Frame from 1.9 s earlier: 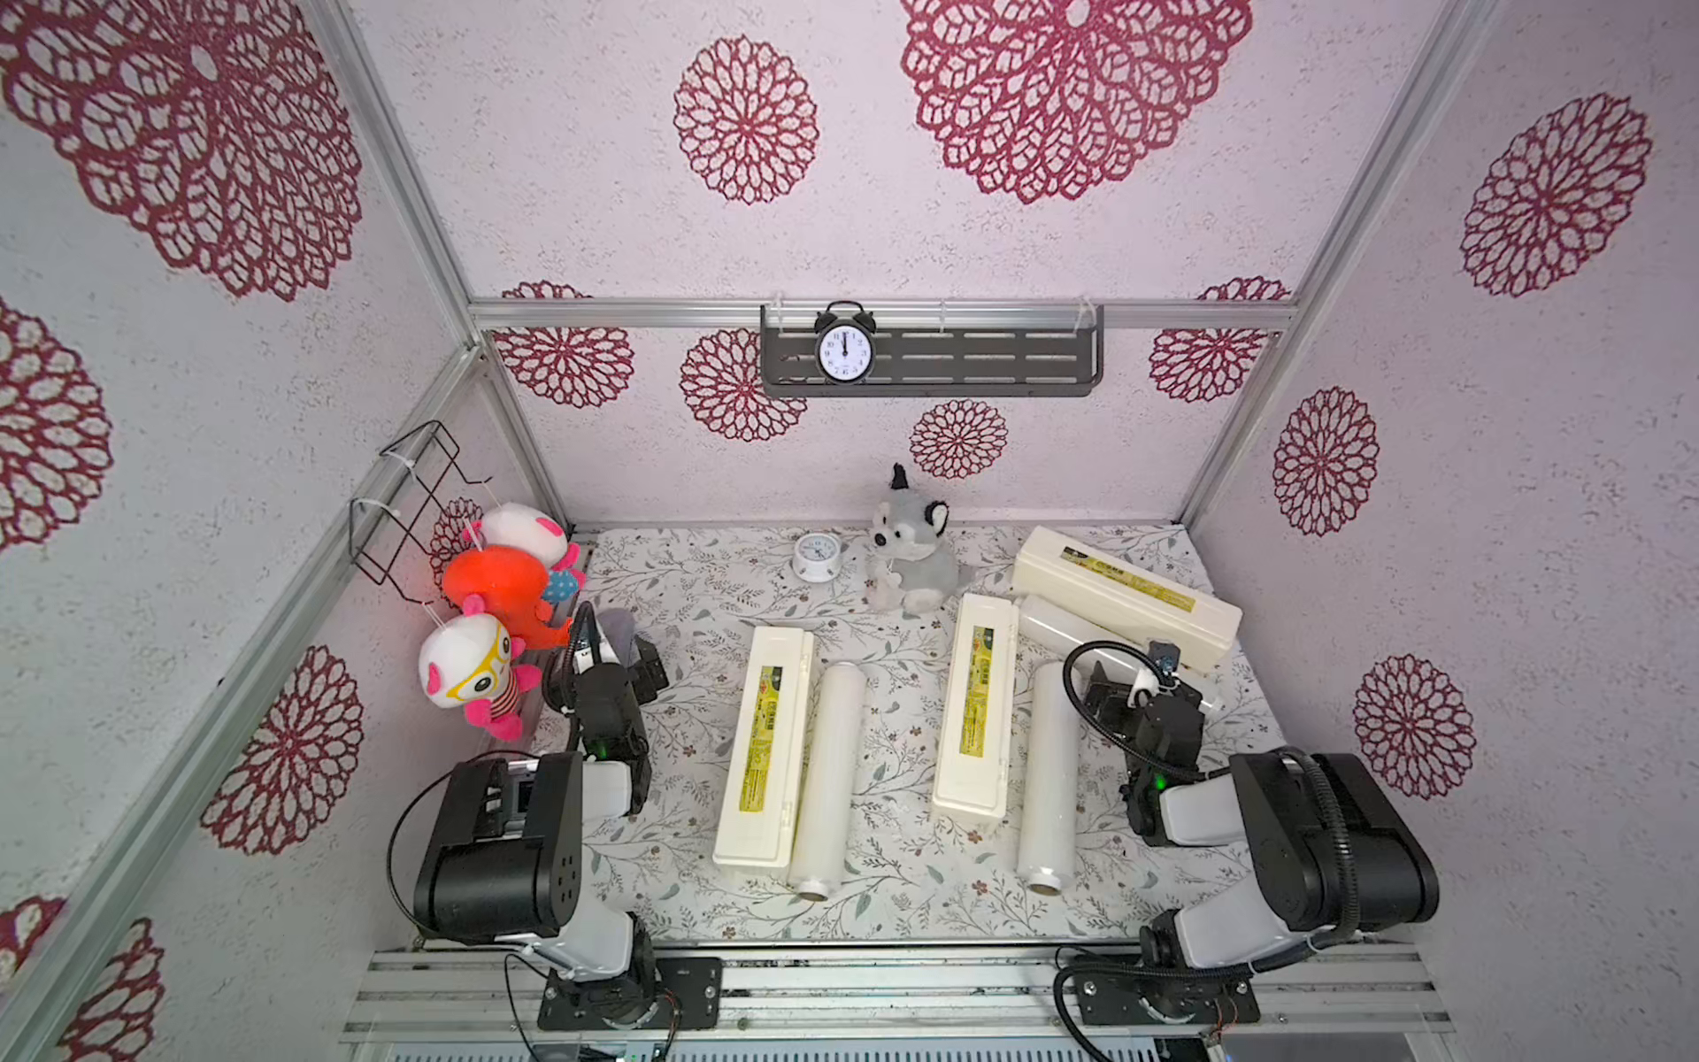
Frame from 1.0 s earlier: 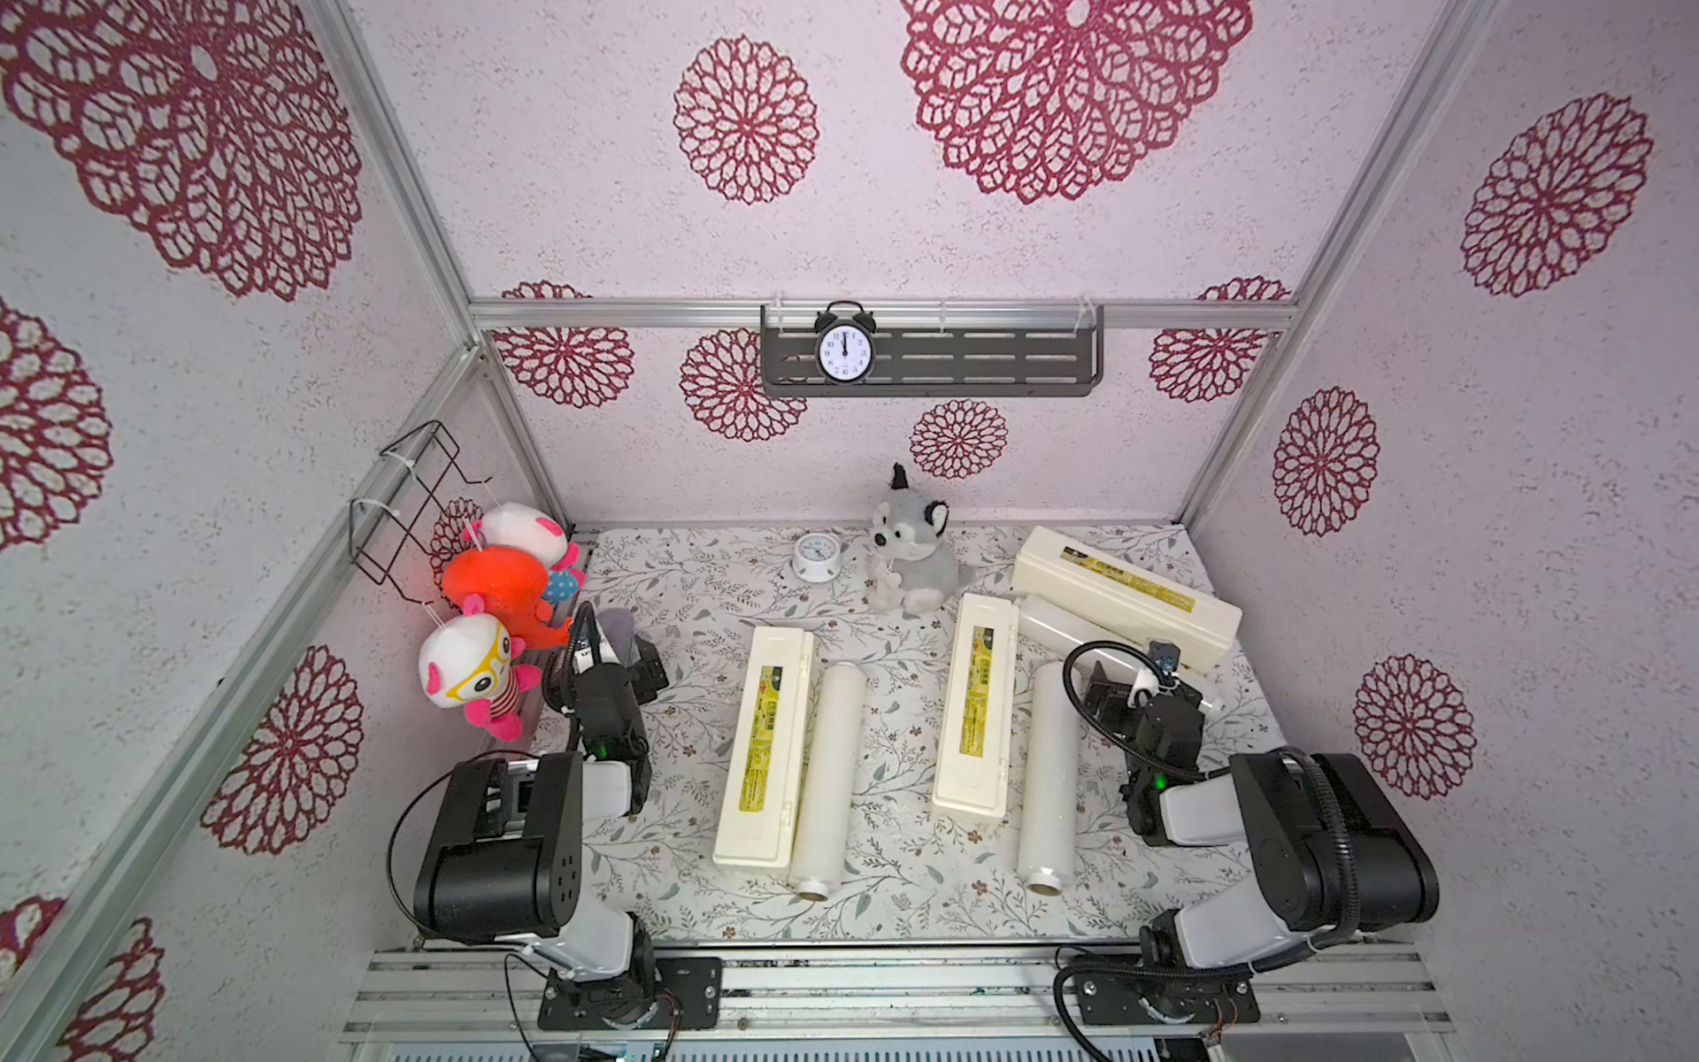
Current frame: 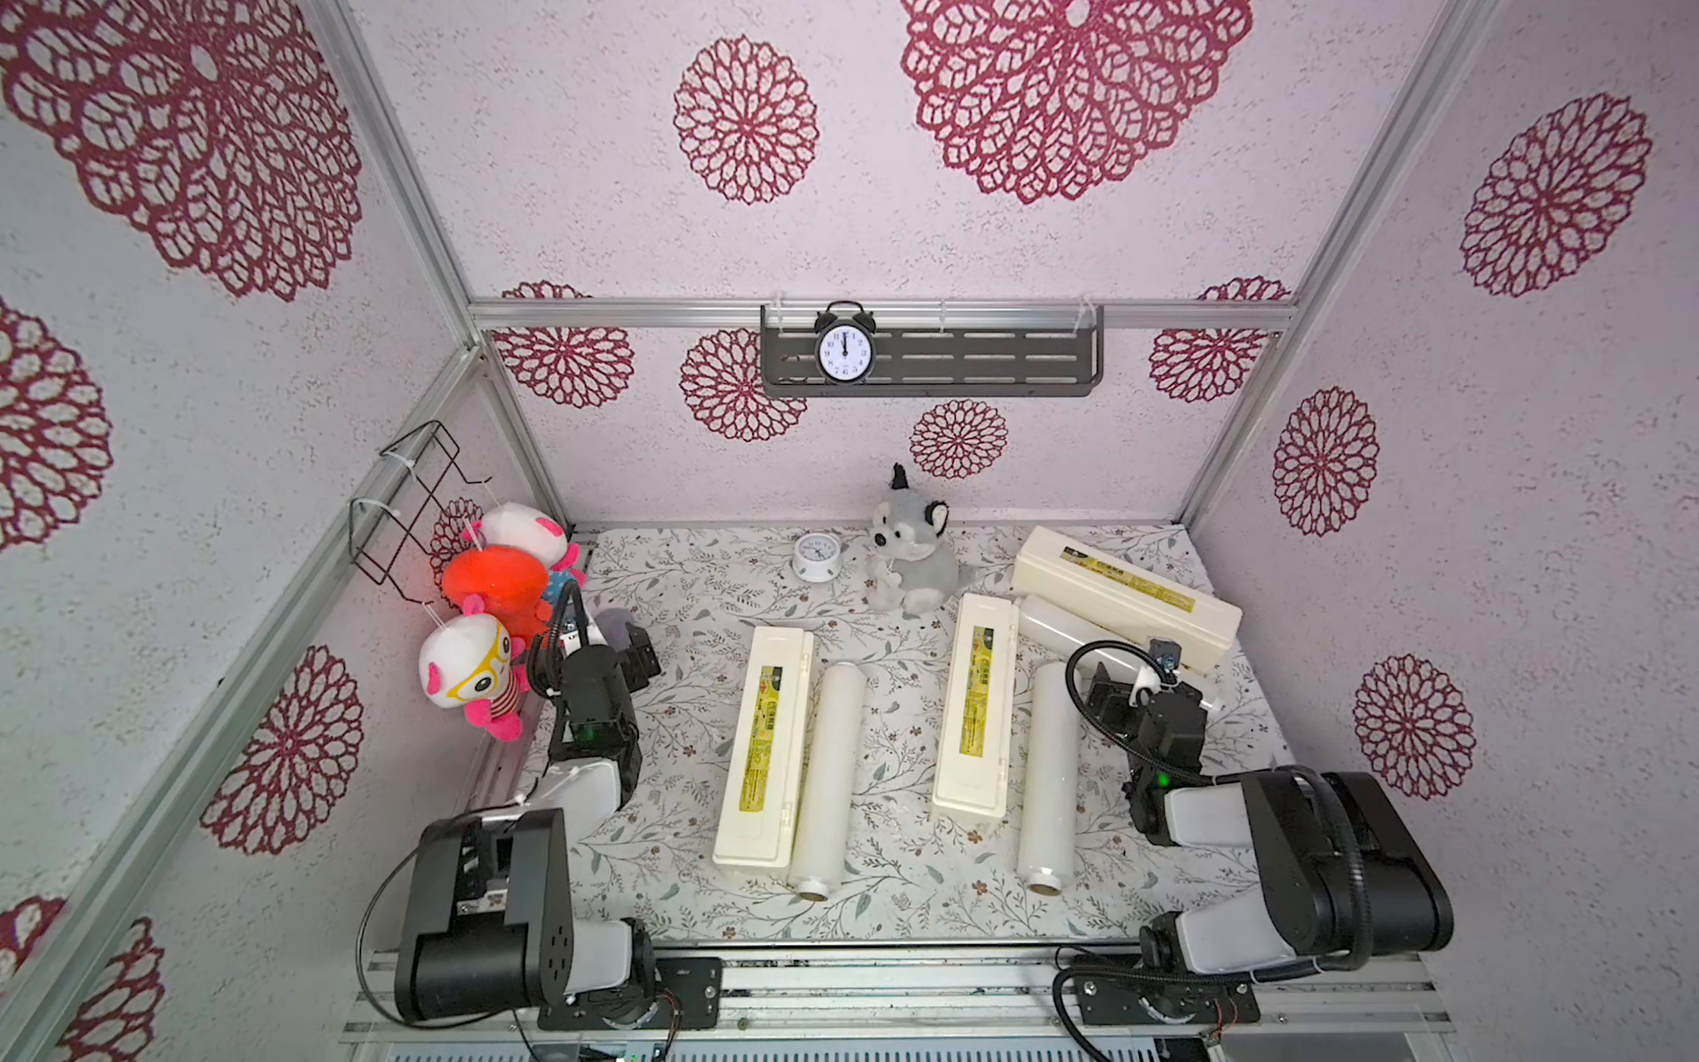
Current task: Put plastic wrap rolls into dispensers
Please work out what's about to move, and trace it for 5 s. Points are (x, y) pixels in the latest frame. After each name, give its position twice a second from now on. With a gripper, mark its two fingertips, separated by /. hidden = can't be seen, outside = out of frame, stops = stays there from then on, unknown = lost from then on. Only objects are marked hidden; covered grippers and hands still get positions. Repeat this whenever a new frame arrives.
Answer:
robot's left gripper: (559, 655)/(626, 631) (615, 582)/(682, 560) (755, 597)/(813, 582) (790, 606)/(843, 586) (782, 605)/(834, 584) (778, 602)/(828, 580) (780, 605)/(830, 582) (783, 606)/(832, 584) (783, 616)/(832, 593) (783, 616)/(832, 593) (833, 586)/(876, 571)
robot's right gripper: (1101, 667)/(1167, 677) (1093, 620)/(1161, 634) (1018, 646)/(1082, 658) (968, 659)/(1032, 670) (953, 664)/(1018, 674) (935, 670)/(998, 672) (929, 654)/(993, 650) (933, 658)/(998, 654) (928, 669)/(990, 667) (931, 680)/(985, 679) (960, 651)/(1000, 659)

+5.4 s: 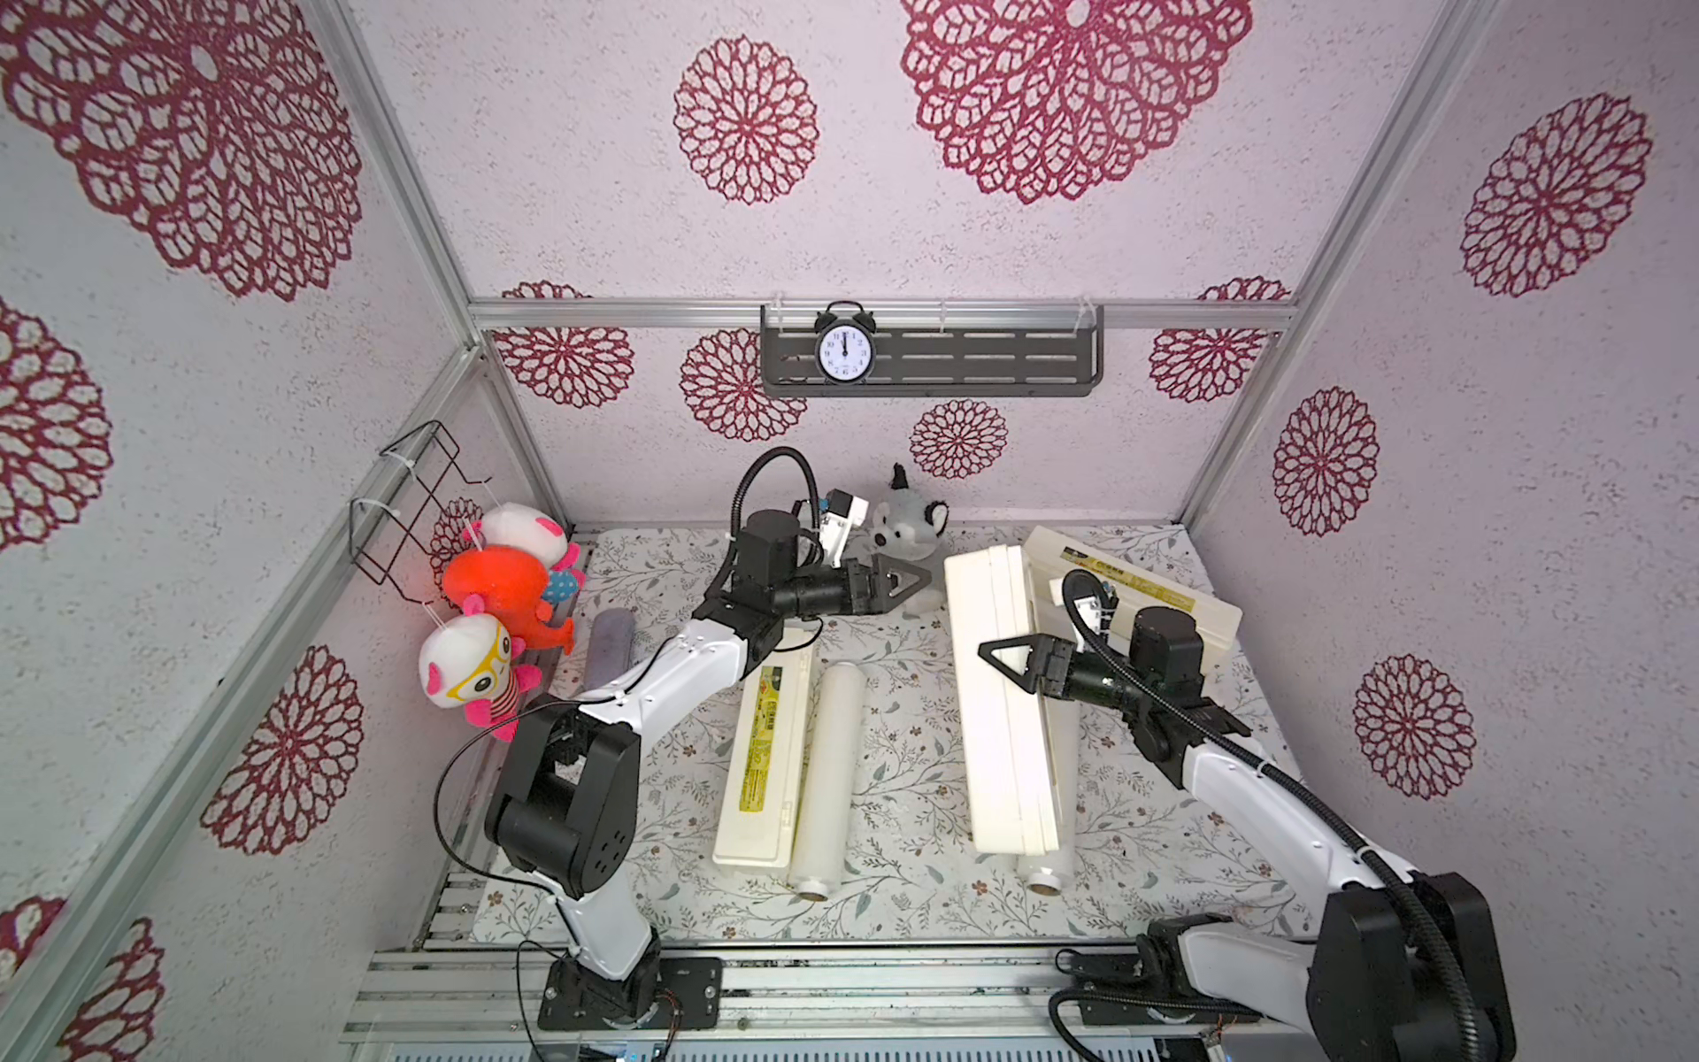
cream dispenser base tray: (998, 698) (1009, 696) (1011, 694) (1006, 693) (994, 695) (988, 697) (985, 698) (985, 698) (985, 698) (980, 698) (956, 686)
robot's left gripper: (895, 580)/(927, 577) (955, 578)/(972, 584) (962, 564)/(989, 571) (966, 563)/(991, 570) (969, 574)/(992, 574) (983, 581)/(999, 581) (960, 580)/(977, 577) (962, 574)/(979, 570) (973, 585)/(988, 583) (968, 579)/(979, 577) (954, 578)/(960, 572)

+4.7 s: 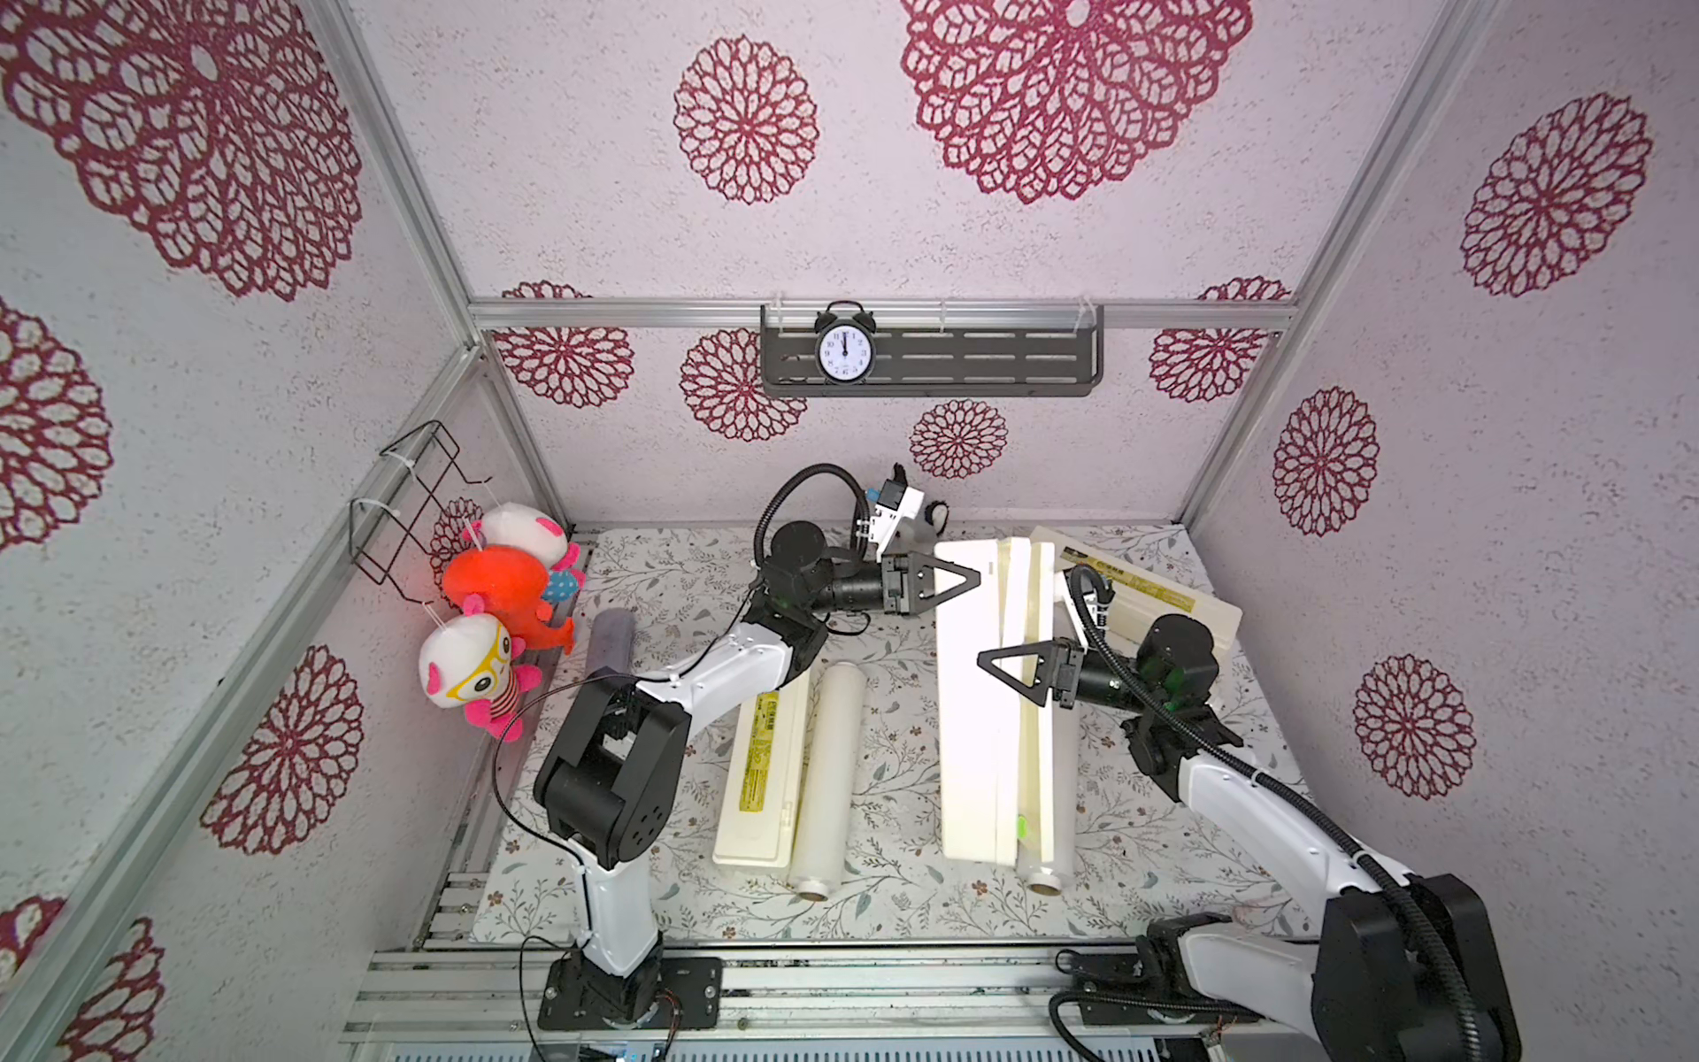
cream dispenser lid with yellow label: (1022, 696) (1027, 690) (1060, 683) (1114, 757) (1018, 722) (993, 728) stops
cream dispenser base tray: (977, 698) (942, 677) (932, 672) (919, 664) (866, 634) (855, 630) (858, 633) (873, 634) (916, 659) (936, 661) (942, 669)
robot's left gripper: (970, 577)/(976, 576) (928, 571)/(938, 561) (906, 572)/(922, 559) (892, 569)/(908, 554) (838, 544)/(845, 526) (816, 539)/(821, 521) (815, 546)/(823, 526) (836, 549)/(849, 529) (889, 570)/(911, 549) (925, 562)/(940, 546) (942, 568)/(951, 551)
robot's right gripper: (980, 658)/(979, 649) (984, 645)/(985, 643) (1018, 628)/(1059, 638) (1085, 691)/(1142, 709) (981, 665)/(1031, 675) (958, 693)/(1008, 699) (950, 696)/(1011, 699) (959, 655)/(1015, 658) (957, 646)/(996, 644) (937, 651)/(957, 646) (925, 644)/(931, 642)

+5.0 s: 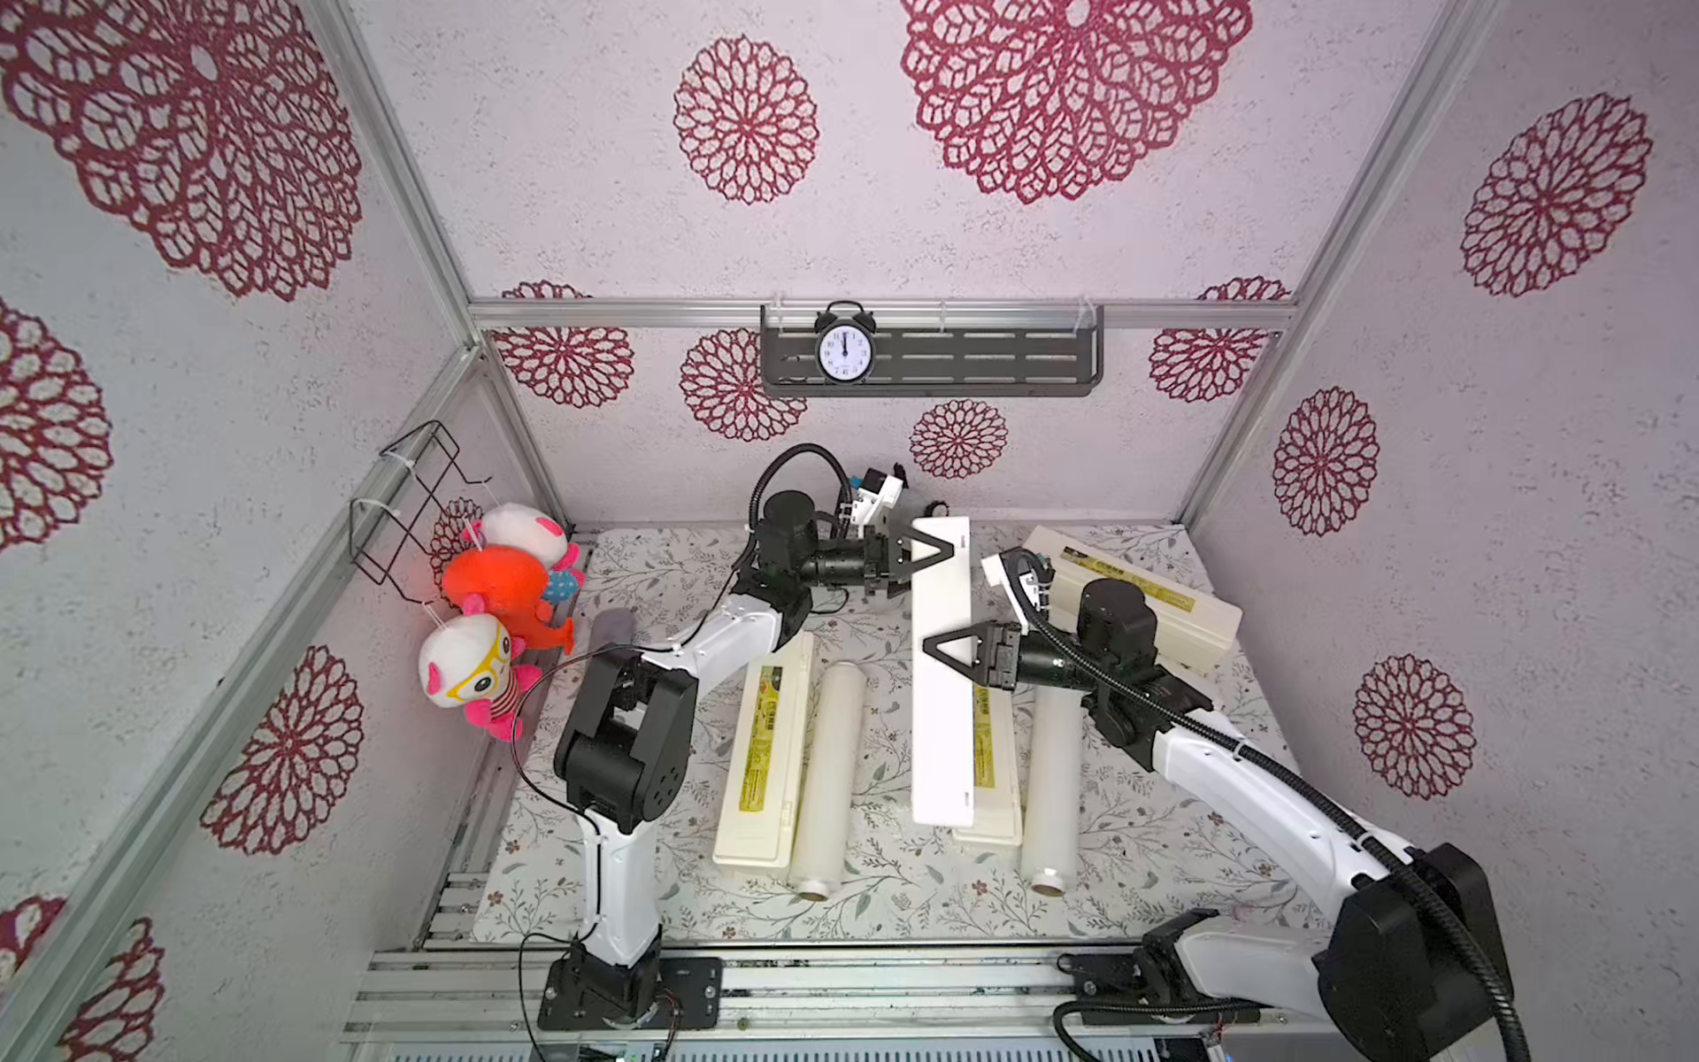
cream dispenser base tray: (942, 669) (945, 665) (957, 658) (969, 665) (959, 689) (929, 709) stops
robot's left gripper: (943, 567)/(952, 550) (945, 558)/(950, 543) (919, 541)/(920, 523) (865, 544)/(875, 520) (800, 587)/(828, 561) (775, 610)/(803, 580) (771, 611)/(801, 580) (777, 625)/(814, 597) (811, 623)/(852, 601) stops
robot's right gripper: (925, 644)/(930, 642) (927, 644)/(928, 644) (936, 640)/(937, 640) (941, 618)/(942, 618) (910, 658)/(912, 659) (901, 682)/(903, 682) (887, 697)/(913, 701) (943, 660)/(991, 668) (1045, 742)/(1112, 766) (1042, 758)/(1095, 778) (1043, 762)/(1087, 777)

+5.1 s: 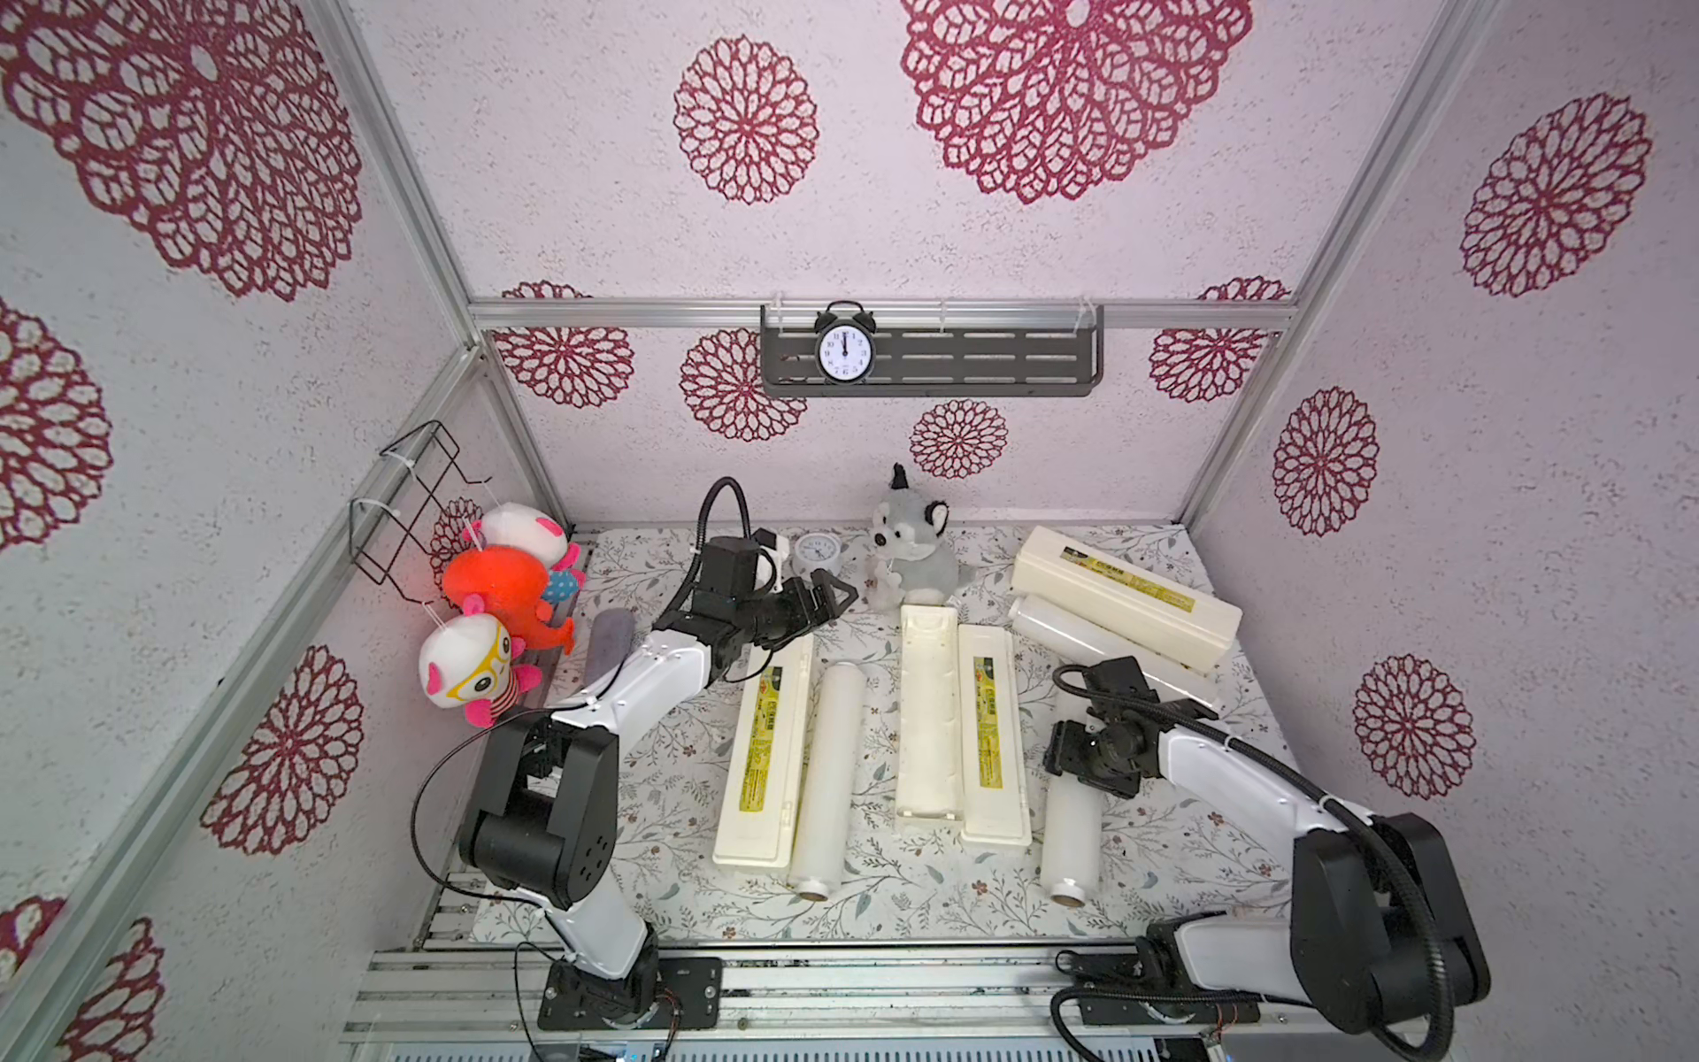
white plastic wrap roll: (1075, 783) (1025, 706) (945, 677) (939, 692) (932, 707) stops
robot's left gripper: (814, 618)/(856, 594) (795, 620)/(837, 594) (780, 634)/(822, 607) (777, 635)/(818, 607) (777, 635)/(818, 607) (777, 635)/(817, 607) (793, 627)/(836, 601) (855, 639)/(898, 620) (867, 661)/(904, 645) (887, 675)/(916, 663) (896, 682)/(912, 674)
robot's right gripper: (1047, 761)/(1092, 777) (997, 676)/(1042, 685) (920, 656)/(960, 665) (897, 677)/(939, 683) (899, 696)/(941, 702) (900, 696)/(948, 702) (920, 665)/(981, 670) (978, 706)/(1043, 714) (963, 703)/(1022, 710) (968, 710)/(1024, 712) (975, 728)/(1036, 727)

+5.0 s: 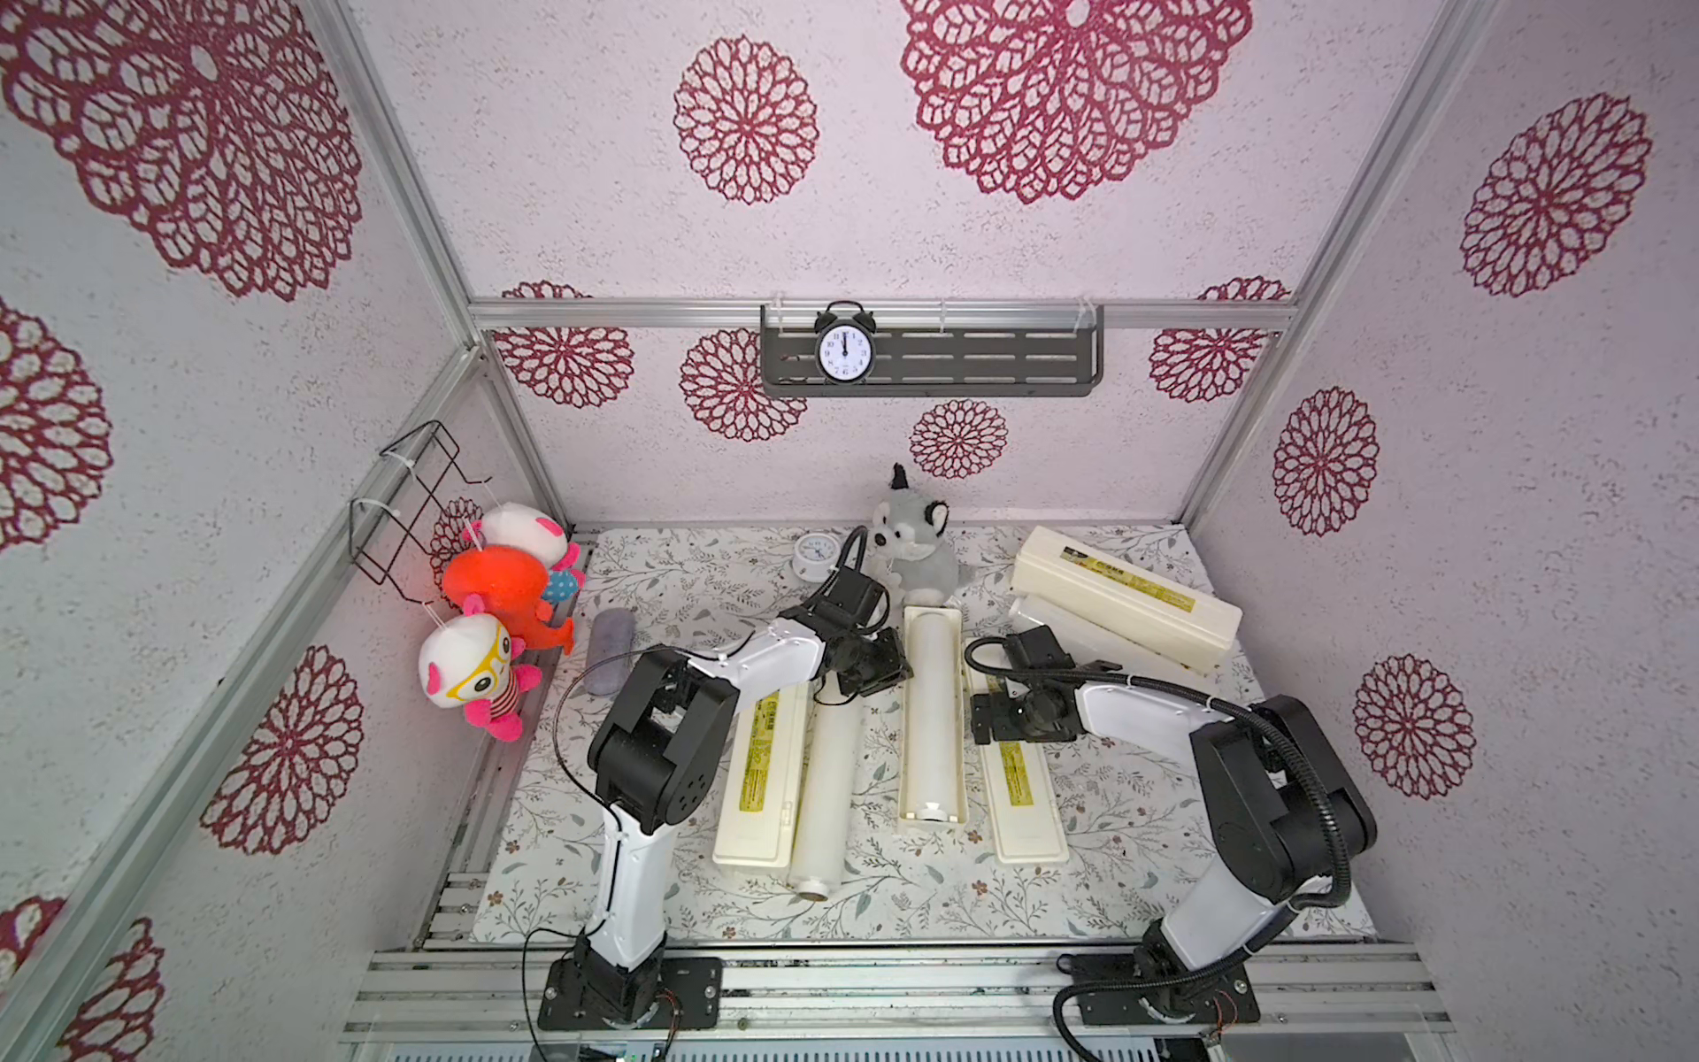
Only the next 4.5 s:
cream dispenser lid with yellow label: (1014, 751) (1020, 752) (1025, 754) (1015, 749) (993, 740) (972, 731) stops
robot's left gripper: (897, 682)/(913, 675) (907, 685)/(911, 683) (913, 703)/(915, 702) (910, 708)/(929, 699) (865, 660)/(892, 643) (842, 645)/(870, 624) (857, 649)/(884, 628) (877, 661)/(903, 640) (883, 661)/(911, 640) (894, 675)/(921, 653)
robot's right gripper: (975, 728)/(1036, 727) (980, 731)/(1035, 731) (984, 729)/(1038, 729) (1004, 720)/(1060, 717) (981, 671)/(1039, 668) (927, 698)/(983, 695) (920, 700)/(976, 697) stops

